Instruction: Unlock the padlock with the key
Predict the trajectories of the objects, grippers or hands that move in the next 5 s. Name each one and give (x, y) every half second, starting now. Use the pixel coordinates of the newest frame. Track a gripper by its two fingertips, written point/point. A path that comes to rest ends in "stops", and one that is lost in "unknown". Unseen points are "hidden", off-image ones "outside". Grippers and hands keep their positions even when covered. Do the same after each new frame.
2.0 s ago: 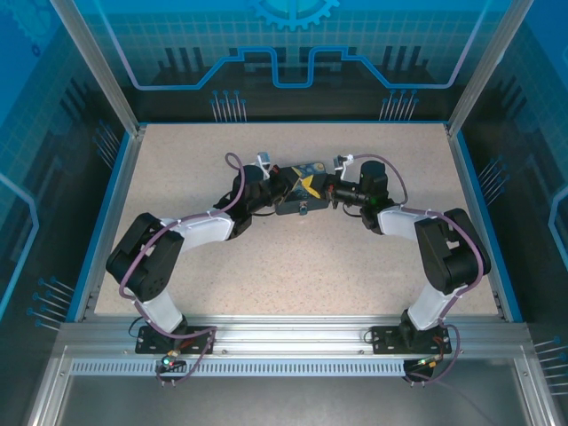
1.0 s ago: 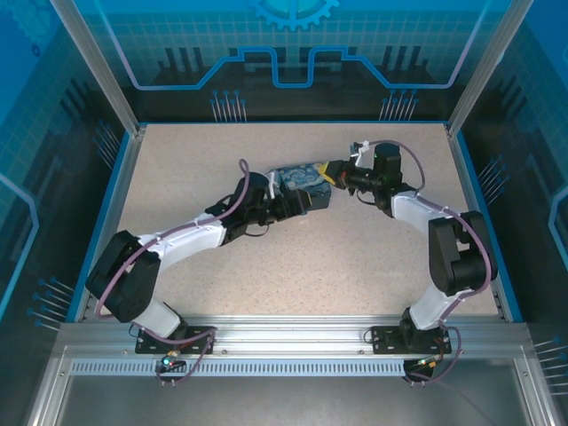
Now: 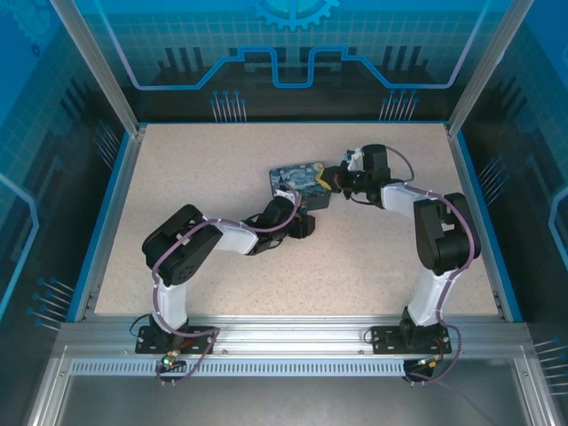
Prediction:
blue Starry Night tin box: (300, 188) (301, 185) (302, 182) (302, 180) (303, 179) (303, 178) stops
robot's left gripper: (293, 219)/(311, 221) (301, 210)/(318, 213) (304, 208)/(319, 208) (303, 205)/(316, 203) (299, 204)/(315, 203) (293, 204)/(313, 207) (304, 202)/(323, 204) (306, 198)/(322, 197) (307, 199)/(319, 197) stops

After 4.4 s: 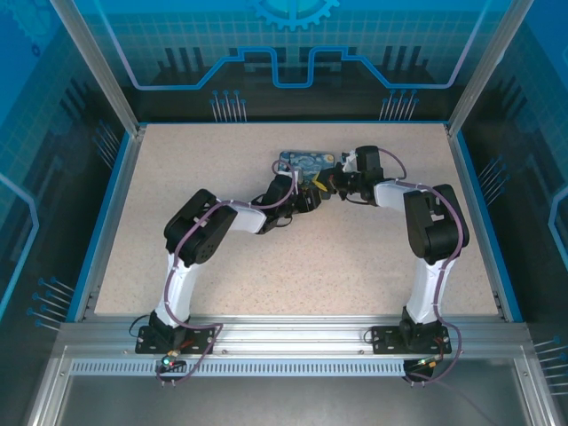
blue Starry Night tin box: (305, 175) (305, 175) (305, 175) (305, 175) (305, 175) (305, 175) (304, 176) (300, 182) (297, 187) (297, 187) (302, 182)
small metal key: (311, 180) (311, 180) (311, 180) (311, 180) (311, 180) (311, 180) (311, 180) (310, 182) (309, 182) (318, 185) (323, 195)
robot's left gripper: (308, 199)/(318, 197) (309, 200)/(316, 198) (307, 200)/(312, 198) (305, 200)/(312, 197) (306, 199)/(314, 197) (306, 199)/(313, 196) (309, 196)/(310, 196) (307, 204)/(308, 203) (303, 209)/(303, 208) (301, 205)/(302, 204) (306, 190)/(306, 189)
robot's right gripper: (314, 181)/(314, 181) (314, 181)/(314, 181) (314, 181)/(314, 181) (314, 181)/(314, 181) (314, 181)/(314, 181) (314, 181)/(314, 181) (314, 181)/(314, 181) (314, 183)/(314, 183) (312, 184)/(312, 184) (324, 184)/(324, 184) (330, 202)/(330, 202)

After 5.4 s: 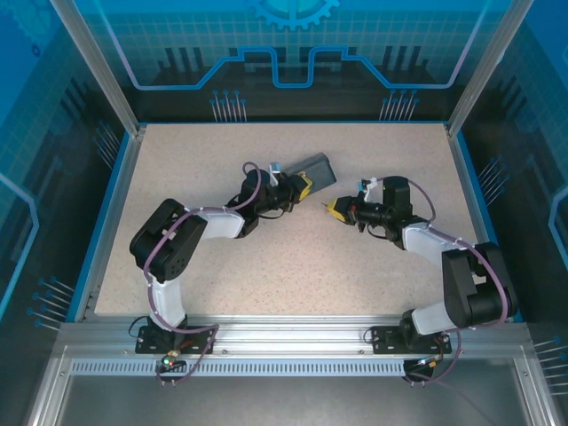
small metal key: (325, 205) (323, 200) (323, 196) (323, 193) (324, 190) (322, 189) (320, 188) (319, 188) (318, 185) stops
robot's right gripper: (329, 208)/(329, 208) (327, 203)/(327, 203) (326, 200)/(327, 200) (328, 195)/(328, 196) (327, 192)/(327, 192) (326, 190)/(326, 190) (324, 190)/(324, 190) (322, 189)/(322, 189) stops

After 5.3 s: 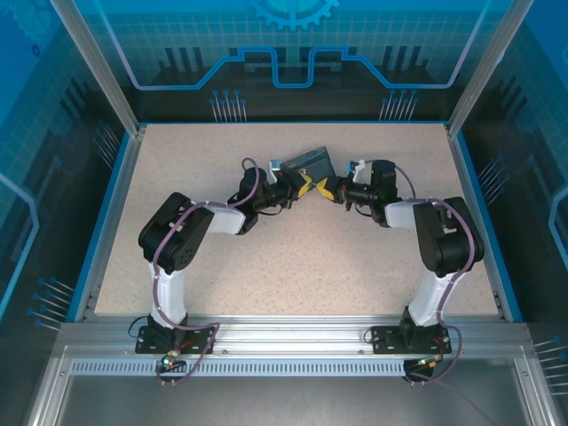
blue Starry Night tin box: (306, 171) (304, 170) (301, 170) (303, 172) (309, 176) (313, 179) stops
small blue padlock: (309, 179) (307, 180) (306, 180) (308, 184) (314, 192) (316, 197) stops
small metal key: (315, 185) (313, 184) (310, 184) (311, 189) (317, 199) (320, 204) (320, 205) (320, 205) (319, 204) hidden (321, 203)
robot's left gripper: (310, 183)/(310, 182) (308, 179)/(308, 178) (307, 182)/(307, 181) (307, 187)/(308, 186) (315, 197)/(315, 196) stops
robot's right gripper: (318, 187)/(318, 187) (313, 182)/(313, 182) (311, 183)/(311, 183) (310, 184)/(312, 193) (320, 197)/(326, 213) (324, 201)/(331, 209) (325, 200)/(333, 199) (320, 210)/(328, 207) (320, 203)/(328, 200) (320, 205)/(324, 203) (315, 205)/(326, 202)

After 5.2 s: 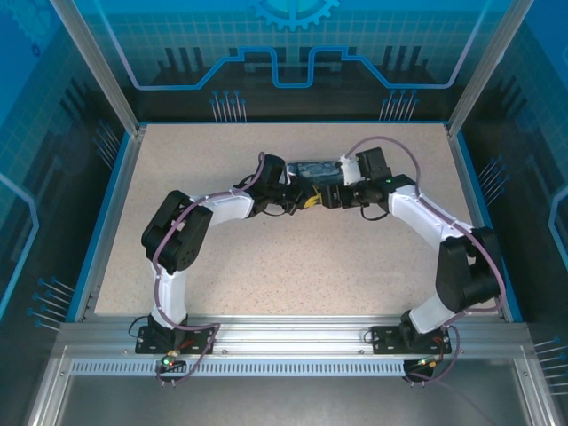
small blue padlock: (318, 195) (317, 195) (317, 195) hidden hidden hidden (318, 210) (325, 214) stops
small metal key: (321, 203) (321, 203) hidden hidden hidden hidden (321, 217) (330, 223) stops
robot's left gripper: (317, 199)/(318, 198) (317, 199)/(318, 198) (317, 200)/(318, 199) (317, 200)/(318, 199) (318, 199)/(319, 198) (317, 203)/(318, 202) (311, 213)/(314, 210) (305, 224)/(317, 214) (302, 205)/(313, 193) (296, 186)/(308, 173) (294, 186)/(305, 173)
robot's right gripper: (322, 199)/(335, 197) (319, 206)/(327, 203) (320, 206)/(329, 202) (320, 208)/(324, 205) (321, 208)/(322, 208) (317, 208)/(329, 209) (316, 207)/(327, 212) (318, 201)/(328, 208) (327, 202)/(335, 205) (327, 212)/(337, 213) (322, 216)/(329, 217)

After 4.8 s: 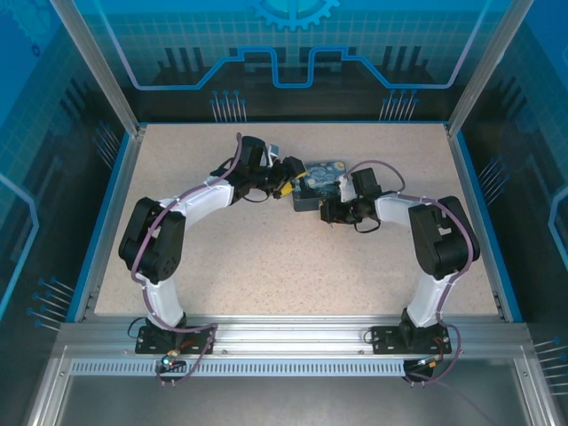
small blue padlock: (324, 212) (324, 212) (323, 213) (323, 210) (324, 206) (323, 200) (333, 207) stops
small metal key: (330, 223) (327, 222) (324, 225) (323, 222) (322, 219) (321, 212) (328, 218) stops
robot's left gripper: (294, 186)/(306, 173) (293, 185)/(304, 172) (284, 178)/(299, 168) (279, 190)/(300, 187) (281, 191)/(301, 189) (287, 186)/(305, 182) (291, 199)/(309, 195) (291, 206)/(310, 201) (288, 188)/(308, 184) (286, 193)/(306, 190) (288, 195)/(306, 192)
robot's right gripper: (321, 216)/(330, 216) (322, 215)/(326, 216) (325, 215)/(326, 215) (327, 214)/(328, 214) (325, 210)/(326, 211) (323, 202)/(324, 203) (333, 210)/(334, 211) (335, 217)/(336, 217) (337, 215)/(338, 215) (336, 212)/(337, 212) (330, 210)/(331, 211)

